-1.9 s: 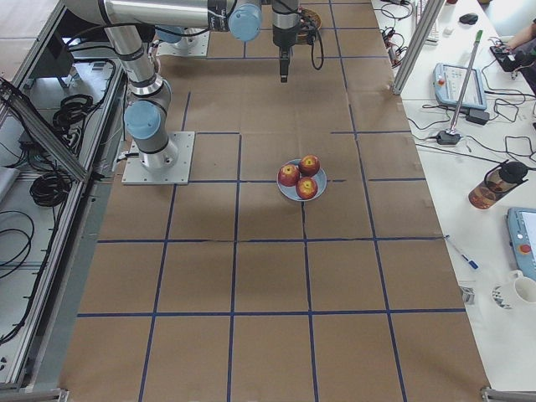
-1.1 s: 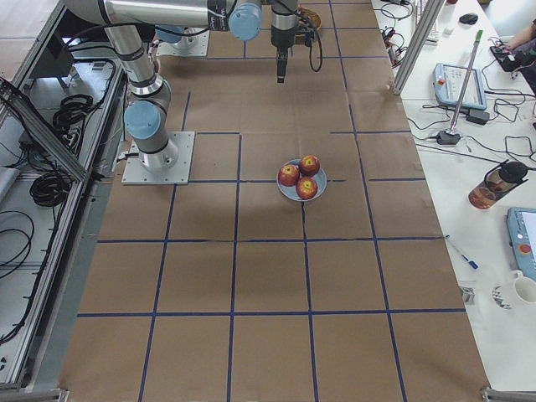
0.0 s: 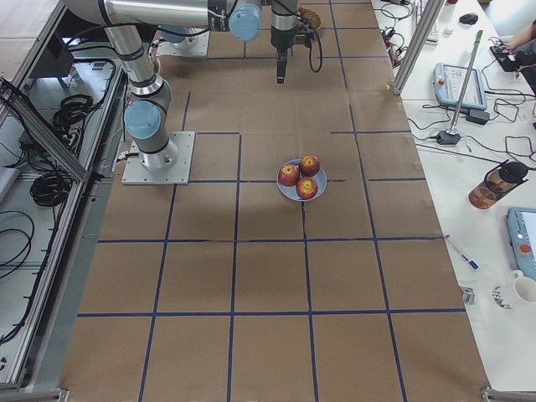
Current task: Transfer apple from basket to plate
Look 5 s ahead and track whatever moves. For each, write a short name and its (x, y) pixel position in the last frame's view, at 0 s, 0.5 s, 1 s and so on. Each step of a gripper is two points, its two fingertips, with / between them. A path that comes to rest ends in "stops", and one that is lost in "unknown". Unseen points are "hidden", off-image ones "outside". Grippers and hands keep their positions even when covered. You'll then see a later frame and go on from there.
red-yellow apple: hidden hidden hidden hidden hidden hidden hidden hidden (294, 47) (294, 67) (296, 82)
robot's left gripper: outside (289, 4)/(287, 14) (296, 12)/(294, 21) (301, 16)/(298, 26) (301, 21)/(299, 30) (300, 24)/(298, 33) (299, 26)/(298, 32) (299, 23)/(299, 29) (296, 37)/(297, 45) (297, 69)/(298, 78) (297, 83)/(297, 92)

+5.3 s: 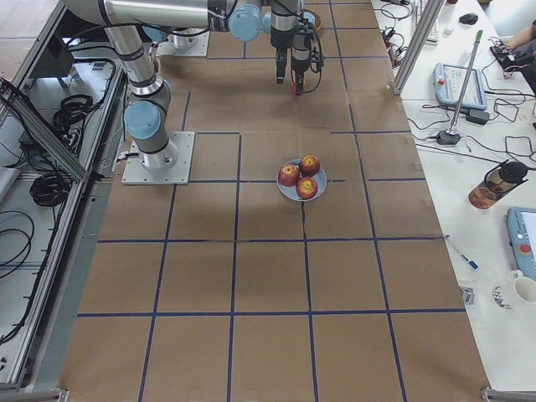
robot's left gripper: (300, 85)/(300, 94) (300, 87)/(301, 96) (298, 87)/(299, 96) (300, 65)/(301, 78) (290, 8)/(291, 20) outside outside stops
robot's right gripper: (281, 67)/(280, 83) (281, 67)/(280, 83) (281, 66)/(280, 83) (281, 67)/(280, 83) (283, 66)/(281, 82) (290, 64)/(289, 80) (295, 61)/(294, 75) (297, 69)/(295, 82) (297, 82)/(296, 94) (297, 86)/(296, 98) (297, 88)/(297, 99)

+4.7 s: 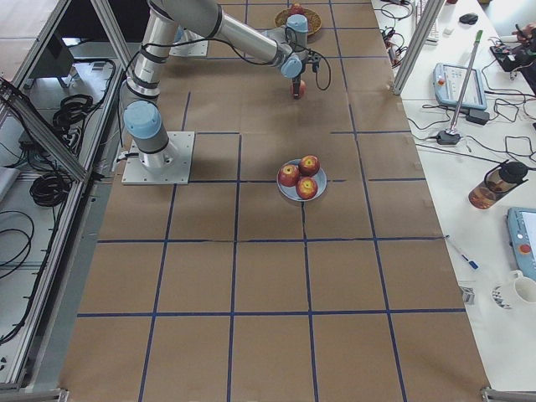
red-yellow apple: (297, 89) (304, 91) (312, 93) (319, 95) (318, 127) (312, 143) (306, 156) (303, 164) stops
robot's right gripper: (297, 87)/(296, 99) (298, 89)/(297, 98) (308, 83)/(307, 91) (318, 94)/(318, 104) (317, 124)/(320, 135) (304, 154)/(307, 167) (300, 160)/(304, 172) (299, 162)/(303, 175) (299, 161)/(304, 177) (301, 156)/(307, 175) (308, 127)/(314, 146)

